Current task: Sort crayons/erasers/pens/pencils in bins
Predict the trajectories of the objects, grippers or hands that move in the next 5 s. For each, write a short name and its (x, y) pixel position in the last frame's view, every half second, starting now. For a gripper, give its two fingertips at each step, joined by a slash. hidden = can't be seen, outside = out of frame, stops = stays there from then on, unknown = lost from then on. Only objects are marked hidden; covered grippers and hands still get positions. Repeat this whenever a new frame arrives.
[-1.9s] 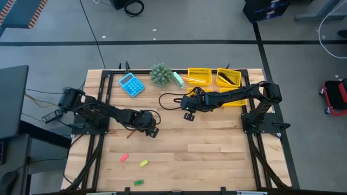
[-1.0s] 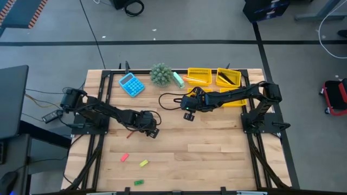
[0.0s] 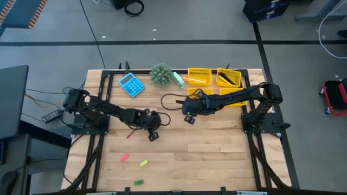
yellow eraser: (144, 163) hidden hidden hidden hidden hidden hidden hidden hidden hidden (191, 126)
dark green crayon: hidden hidden (168, 178) (169, 183) (170, 189) stops
robot's left gripper: (157, 126)/(157, 127) (165, 122)/(165, 122) (160, 158)/(159, 159) (151, 158)/(151, 161) (149, 159)/(149, 164) (143, 159)/(146, 165) (142, 160)/(145, 165) (142, 161)/(143, 164) (149, 156)/(150, 159) (183, 140)/(183, 143) (193, 125)/(192, 127)
robot's right gripper: (190, 108)/(191, 105) (200, 118)/(203, 115) (198, 133)/(200, 130) (200, 135)/(202, 132) (201, 136)/(202, 132) (207, 134)/(208, 131) (208, 135)/(210, 131) (208, 136)/(210, 132) (212, 142)/(214, 138) (216, 136)/(217, 132) (211, 124)/(212, 120)

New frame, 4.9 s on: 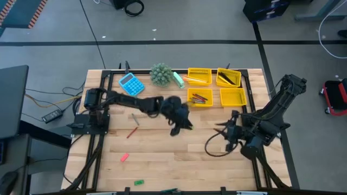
yellow eraser: (192, 128) (188, 120) (187, 116) (187, 117) (188, 118) (189, 118) hidden hidden hidden hidden hidden
robot's left gripper: (192, 127)/(192, 130) (188, 119)/(187, 121) (186, 116)/(185, 117) (187, 116)/(185, 117) (187, 115)/(185, 117) (182, 98)/(181, 100) (182, 89)/(181, 90) (181, 86)/(181, 86) (181, 87)/(181, 87) (182, 88)/(182, 88) (180, 92)/(180, 93)
robot's right gripper: (214, 129)/(215, 124) (197, 121)/(197, 115) (188, 119)/(187, 112) (187, 121)/(186, 115) (186, 116)/(186, 115) (193, 114)/(193, 113) (222, 95)/(222, 94) (234, 96)/(235, 96) (233, 98)/(234, 98) (231, 99)/(236, 97) (223, 94)/(229, 92)

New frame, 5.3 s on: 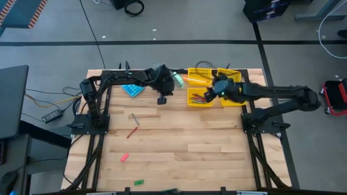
gray crayon: (136, 119) (136, 119) (136, 119) hidden hidden hidden hidden hidden hidden hidden (176, 108)
robot's left gripper: (173, 96)/(173, 96) (160, 96)/(160, 98) (137, 105)/(136, 106) (126, 114)/(126, 115) (134, 111)/(130, 115) (138, 115)/(134, 118) (138, 118)/(134, 121) (138, 119)/(135, 121) (138, 120)/(136, 120) (142, 118)/(141, 119) (160, 112)/(159, 113)
robot's right gripper: (207, 88)/(212, 85) (192, 89)/(195, 83) (188, 99)/(189, 93) (187, 105)/(188, 98) (188, 106)/(189, 100) (190, 108)/(191, 102) (190, 108)/(191, 102) (190, 109)/(191, 102) (191, 109)/(191, 102) (192, 110)/(193, 103) (204, 101)/(206, 95)

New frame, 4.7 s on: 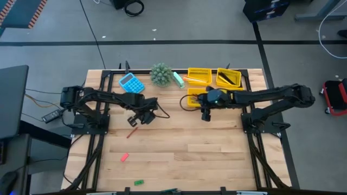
gray crayon: hidden (176, 108) (190, 103) (205, 98) (205, 96) (202, 98) (200, 99) stops
robot's left gripper: (147, 116)/(147, 117) (176, 108)/(175, 108) (200, 102)/(199, 103) (205, 95)/(205, 96) (205, 94)/(204, 95) (201, 96)/(201, 98) (200, 99)/(200, 100) (200, 99)/(200, 100) (200, 94)/(199, 99) (203, 78)/(203, 82) (189, 84)/(189, 85)
robot's right gripper: (195, 107)/(196, 101) (212, 98)/(215, 92) (214, 98)/(217, 93) (223, 94)/(227, 90) (223, 93)/(227, 89) (221, 94)/(225, 90) (218, 94)/(222, 90) (218, 93)/(223, 89) (218, 93)/(223, 89) (216, 96)/(220, 92) (209, 108)/(213, 103)

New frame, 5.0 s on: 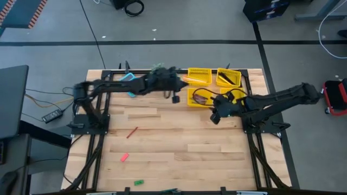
robot's left gripper: (189, 84)/(189, 85) (167, 105)/(167, 106) (167, 108)/(167, 111) (158, 133)/(157, 134) (149, 139)/(149, 140) (134, 131)/(134, 133) (129, 131)/(131, 134) (131, 131)/(133, 134) (131, 129)/(133, 133) stops
robot's right gripper: (209, 108)/(213, 103) (199, 123)/(201, 117) (187, 118)/(189, 112) (181, 136)/(183, 131) (167, 146)/(169, 139) (168, 139)/(170, 133) (174, 136)/(176, 130) (176, 136)/(178, 129) stops

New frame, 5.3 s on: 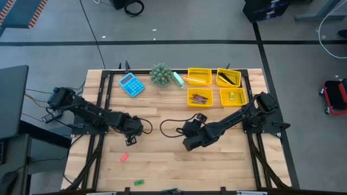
red crayon: hidden hidden hidden (177, 102) (177, 97) (176, 94) (177, 95) (177, 97) stops
robot's left gripper: (132, 131)/(132, 132) (155, 126)/(155, 127) (173, 113)/(173, 114) (177, 101)/(177, 103) (176, 97)/(176, 98) (176, 95)/(176, 96) (176, 96)/(176, 97) (177, 100)/(177, 101) stops
robot's right gripper: (186, 129)/(189, 123) (199, 121)/(204, 117) (200, 113)/(206, 109) (202, 101)/(209, 97) (185, 106)/(188, 100) (175, 100)/(178, 93) (178, 102)/(181, 95) (178, 101)/(181, 95) (176, 102)/(178, 96) (176, 101)/(177, 99) (179, 98)/(179, 97)

